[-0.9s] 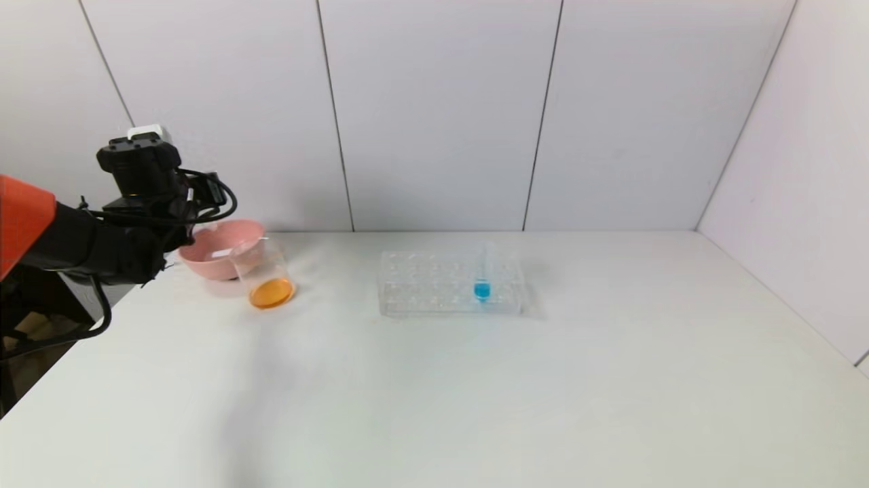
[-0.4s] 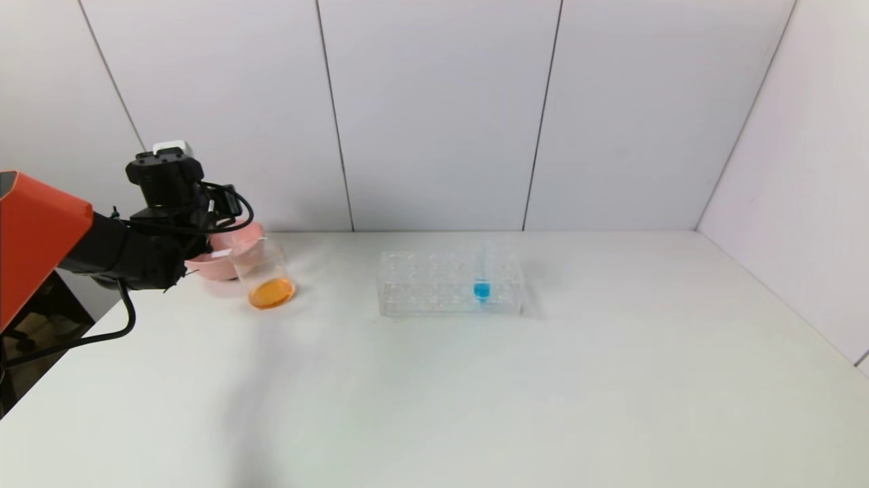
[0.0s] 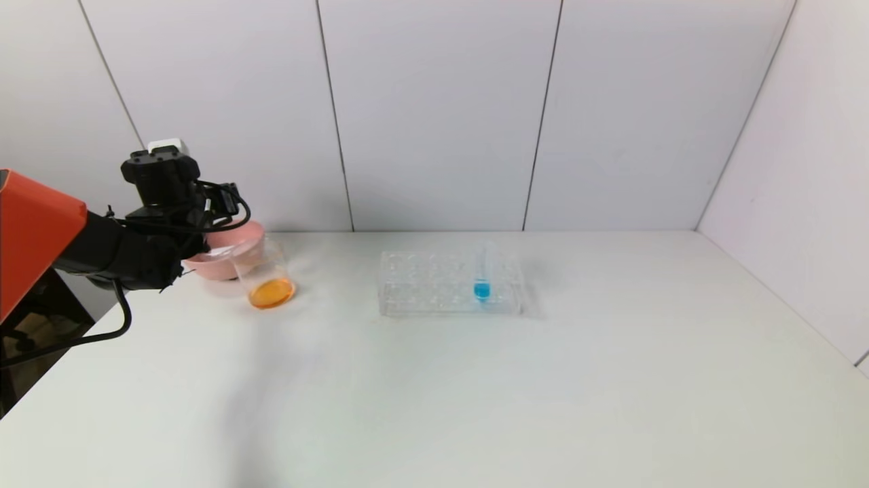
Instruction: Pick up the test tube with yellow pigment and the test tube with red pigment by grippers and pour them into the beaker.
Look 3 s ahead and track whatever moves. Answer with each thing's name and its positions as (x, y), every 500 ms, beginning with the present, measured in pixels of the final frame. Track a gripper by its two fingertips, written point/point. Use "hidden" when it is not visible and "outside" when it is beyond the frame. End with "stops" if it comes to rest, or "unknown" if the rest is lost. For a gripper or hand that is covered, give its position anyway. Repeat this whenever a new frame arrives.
robot's left gripper: (179, 196)/(228, 185) (141, 169)/(211, 159) outside/(77, 110) outside outside outside outside

